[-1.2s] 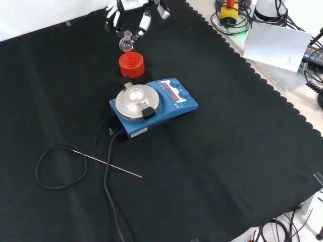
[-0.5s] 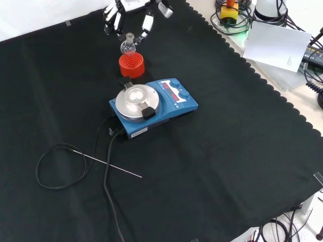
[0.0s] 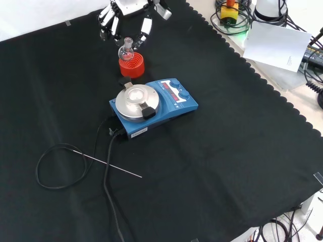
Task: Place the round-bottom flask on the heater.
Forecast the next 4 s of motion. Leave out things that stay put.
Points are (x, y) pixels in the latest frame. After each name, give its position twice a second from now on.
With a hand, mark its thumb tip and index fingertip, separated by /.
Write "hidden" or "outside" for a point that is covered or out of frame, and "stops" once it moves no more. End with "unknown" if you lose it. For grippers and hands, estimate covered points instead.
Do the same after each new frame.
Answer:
clear glass round-bottom flask: (126, 50) (126, 61) (130, 79) (133, 84) (134, 88) (135, 90) stops
five-fingered robot hand: (134, 47)/(120, 44) (134, 57)/(120, 54) (138, 75)/(123, 73) (141, 79)/(125, 79) (142, 83)/(126, 82) (143, 84)/(127, 84) (144, 82)/(126, 82) (145, 78)/(125, 78) (146, 74)/(124, 74)

